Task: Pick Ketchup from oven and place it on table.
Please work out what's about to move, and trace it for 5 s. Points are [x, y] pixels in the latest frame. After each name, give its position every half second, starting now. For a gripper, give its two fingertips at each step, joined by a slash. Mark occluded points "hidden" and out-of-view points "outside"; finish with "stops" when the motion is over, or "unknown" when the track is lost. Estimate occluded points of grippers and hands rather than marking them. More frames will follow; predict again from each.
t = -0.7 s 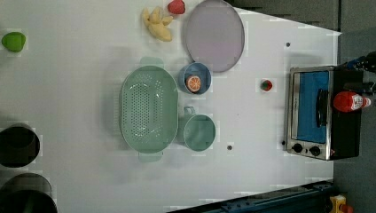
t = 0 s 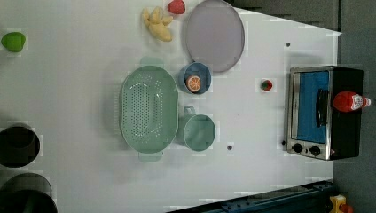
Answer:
red ketchup bottle: [351, 102] [351, 102] [351, 102] [351, 102] [351, 102] [352, 103] [357, 99] [365, 88] [360, 81] [285, 92] [259, 103]
black robot gripper: outside [368, 98]/[370, 125] [368, 99]/[372, 126] [365, 94]/[364, 120] [360, 91]/[358, 116] [357, 93]/[356, 114] [355, 94]/[355, 114] outside outside [282, 86]/[296, 104] [256, 97]/[267, 114]

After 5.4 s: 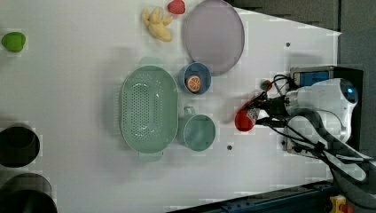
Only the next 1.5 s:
red ketchup bottle: [248, 115] [245, 112] [243, 109] [241, 107]
black robot gripper: [246, 107]/[255, 122] [271, 92]/[280, 112] [296, 78]/[306, 102] [318, 65]/[328, 92]

